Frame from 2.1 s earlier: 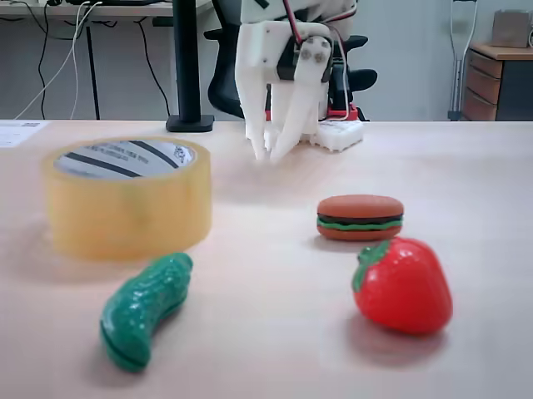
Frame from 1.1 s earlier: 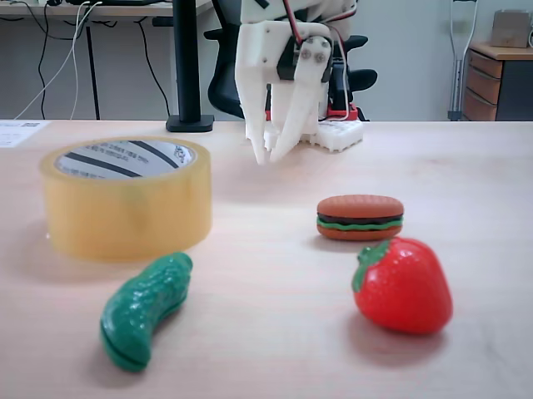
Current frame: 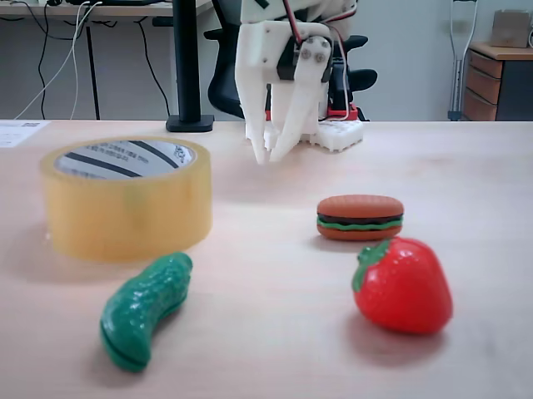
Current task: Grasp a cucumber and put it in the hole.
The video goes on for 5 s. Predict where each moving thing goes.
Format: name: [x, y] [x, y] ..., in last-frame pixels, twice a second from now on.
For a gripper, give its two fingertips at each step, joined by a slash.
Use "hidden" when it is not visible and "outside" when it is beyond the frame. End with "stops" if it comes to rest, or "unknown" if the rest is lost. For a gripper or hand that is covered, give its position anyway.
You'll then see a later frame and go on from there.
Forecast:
white robot gripper: [261, 163]/[273, 162] [261, 163]/[273, 162] [261, 163]/[273, 162] [260, 162]/[273, 160] [254, 124]/[273, 123] [229, 54]/[279, 48] [183, 33]/[293, 18] [141, 168]/[336, 148] [101, 261]/[317, 250] [60, 300]/[246, 305] [64, 317]/[200, 336]

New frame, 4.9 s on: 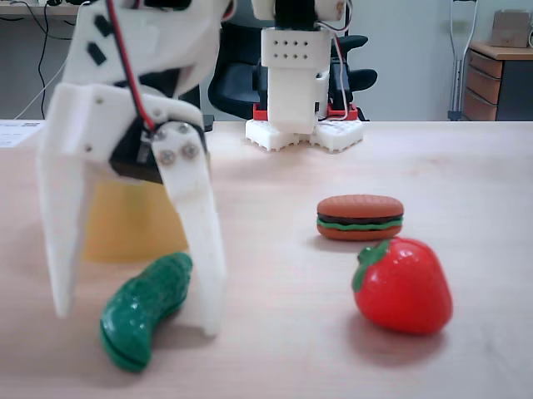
green toy cucumber: [144, 310] [131, 305] [125, 300] [110, 270] [73, 155] [64, 18] [129, 70] [137, 81] hidden hidden hidden
white robot gripper: [63, 316]/[211, 335] [67, 322]/[156, 342] [71, 322]/[142, 339] [59, 292]/[124, 307] [21, 172]/[88, 192] [0, 17]/[62, 37] [84, 84]/[131, 97] [95, 95]/[186, 104] [108, 86]/[266, 91] [136, 63]/[293, 68] [185, 97]/[310, 103]

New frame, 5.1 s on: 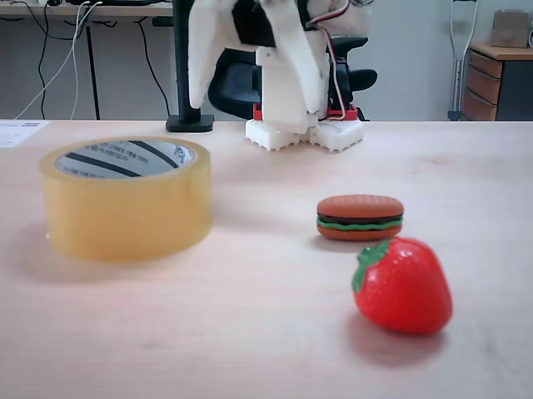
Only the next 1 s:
white robot gripper: [196, 107]/[313, 112] [244, 161]/[279, 166] [252, 170]/[267, 169]

